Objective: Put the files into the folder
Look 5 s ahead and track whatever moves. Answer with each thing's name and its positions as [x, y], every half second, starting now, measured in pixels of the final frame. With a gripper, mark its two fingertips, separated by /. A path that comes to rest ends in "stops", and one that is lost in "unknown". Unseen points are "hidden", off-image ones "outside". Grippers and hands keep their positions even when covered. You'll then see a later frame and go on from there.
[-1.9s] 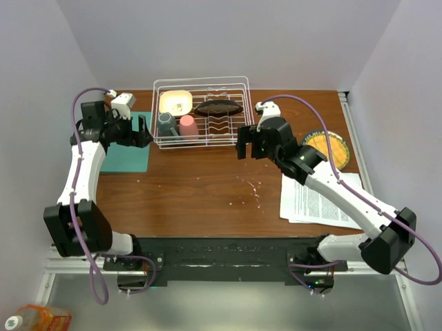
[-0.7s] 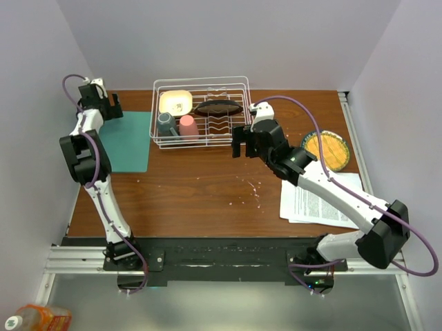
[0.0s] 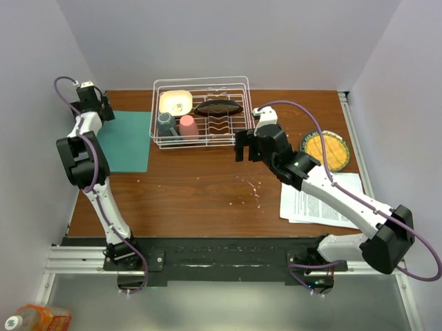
teal folder: [123, 141] [122, 143] [125, 154] [122, 156] stops
robot's left gripper: [85, 123]/[106, 117] [92, 136]/[107, 132] [96, 154]/[109, 153] [98, 177]/[110, 180] [86, 118]/[103, 121] [101, 109]/[116, 108] [97, 125]/[111, 124] [95, 128]/[108, 125] [97, 140]/[110, 138] [103, 153]/[114, 153] [94, 157]/[107, 156]
robot's right gripper: [236, 147]/[260, 143] [238, 149]/[262, 144] [241, 148]/[265, 144] [243, 150]/[268, 147] [242, 157]/[266, 154] [239, 156]/[263, 153] [238, 157]/[262, 154] [237, 156]/[261, 152] [236, 157]/[259, 153] [239, 156]/[262, 152] [240, 159]/[263, 155]

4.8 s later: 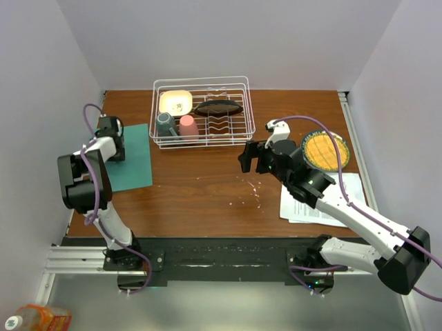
teal folder: [120, 158] [121, 158] [122, 159] [132, 163] [145, 168] [148, 172] [148, 172] [148, 173] [154, 177] [167, 183] [174, 185]
robot's left gripper: [102, 160]/[115, 160] [91, 158]/[104, 155] [87, 164]/[100, 160] [103, 168]/[114, 167] [120, 185]/[125, 188] [127, 163]/[131, 166] [91, 141]/[99, 142] [92, 153]/[100, 154] [100, 163]/[106, 164] [123, 178]/[128, 181] [129, 183]/[133, 187]
robot's right gripper: [239, 157]/[262, 153] [241, 160]/[264, 156] [241, 161]/[264, 158] [240, 162]/[263, 158] [237, 165]/[259, 161] [223, 180]/[244, 175] [196, 199]/[215, 191] [193, 200]/[212, 192] [200, 204]/[219, 197] [203, 208]/[222, 202] [200, 210]/[212, 209]

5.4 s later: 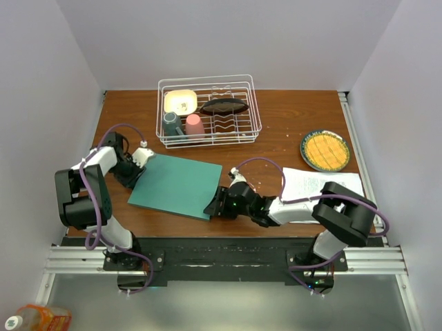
teal folder: [176, 186] [176, 186] [181, 183] [215, 169] [233, 184] [220, 193] [208, 202] [207, 199] [210, 193] stops
robot's left gripper: [130, 184]/[134, 188] [130, 184]/[134, 188] [131, 186]/[135, 190] [112, 127]/[120, 130] [119, 140]/[127, 142] [120, 140]/[127, 142] [121, 141]/[128, 143] [123, 145]/[130, 147] [123, 145]/[131, 147] [138, 149]/[144, 152] [201, 149]/[205, 155]
robot's right gripper: [204, 211]/[214, 212] [202, 212]/[207, 213] [200, 211]/[200, 211] [231, 187]/[231, 187] [224, 211]/[224, 211] [219, 224]/[219, 224] [193, 239]/[193, 239] [195, 231]/[195, 227] [197, 227]/[201, 214] [193, 218]/[208, 199] [280, 161]/[301, 174]

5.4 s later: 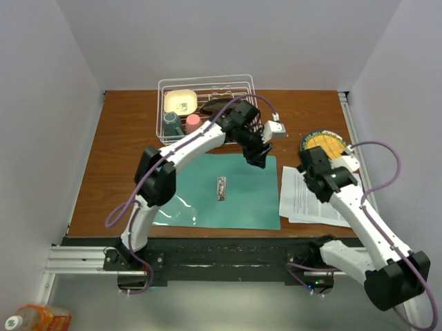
printed paper sheet: [323, 198] [323, 198] [323, 198] [322, 197] [322, 197] [321, 197] [316, 195] [311, 194] [309, 195] [303, 197] [301, 198]
printed paper sheet: [326, 199] [326, 199] [326, 198] [325, 198] [325, 198] [324, 197] [319, 195] [315, 194] [311, 195] [304, 197] [302, 198]
robot's left gripper: [263, 159]/[265, 166] [285, 166]/[291, 180] [284, 168]/[292, 181] [285, 170]/[285, 170] [276, 171]/[276, 171] [274, 182]/[274, 182] [270, 191]/[270, 191] [234, 194]/[234, 194] [235, 209]/[235, 210] [245, 194]/[247, 199] [254, 185]/[257, 188]
robot's right gripper: [307, 170]/[323, 190] [323, 170]/[334, 191] [319, 171]/[331, 191] [316, 174]/[328, 194] [310, 185]/[322, 204] [304, 188]/[316, 204] [293, 182]/[305, 197] [292, 181]/[303, 196] [286, 183]/[298, 197] [278, 183]/[290, 197] [278, 184]/[290, 197]

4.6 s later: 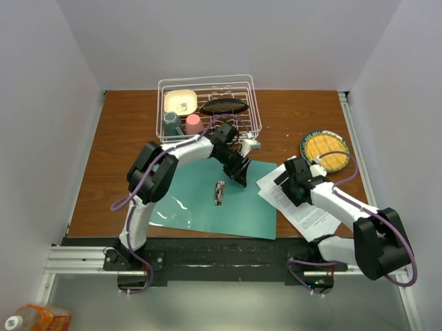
printed paper sheet: [301, 198] [301, 198] [301, 198] [301, 198] [302, 196] [302, 193] [273, 118] [225, 88] [221, 86] [220, 104] [221, 117]
robot's left gripper: [244, 183]/[247, 187] [255, 188]/[258, 190] [254, 180]/[258, 183] [259, 181]/[264, 184] [263, 183]/[263, 183] [268, 171]/[268, 171] [236, 95]/[236, 95] [200, 119]/[200, 119] [199, 74]/[199, 74] [197, 112]/[197, 112] [196, 128]/[196, 128]
robot's right gripper: [278, 184]/[290, 197] [278, 184]/[290, 197] [278, 184]/[290, 197] [278, 184]/[290, 197] [278, 183]/[289, 197] [277, 145]/[292, 157] [263, 138]/[276, 143] [225, 137]/[232, 146] [218, 144]/[224, 153] [216, 133]/[215, 146] [213, 139]/[214, 152]

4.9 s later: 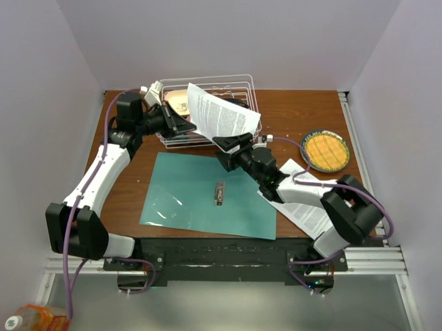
printed paper sheet: [221, 117] [223, 115] [213, 133] [213, 140] [217, 142] [227, 146] [223, 159] [215, 174] [211, 186] [208, 187] [204, 189]
robot's left gripper: [196, 127]/[196, 127] [196, 136]/[196, 136] [195, 148]/[195, 148] [195, 148]/[195, 148] [195, 151]/[199, 148] [163, 115]/[173, 121] [153, 174]/[161, 178] [150, 182]/[156, 185] [143, 178]/[148, 182] [141, 183]/[144, 186] [142, 184]/[145, 187]
robot's right gripper: [214, 138]/[215, 151] [215, 135]/[215, 148] [226, 132]/[226, 143] [221, 150]/[225, 161] [224, 153]/[224, 153] [235, 148]/[235, 148] [226, 164]/[226, 164] [227, 175]/[227, 175] [223, 183]/[223, 183] [225, 182]/[225, 182] [220, 188]/[220, 188]

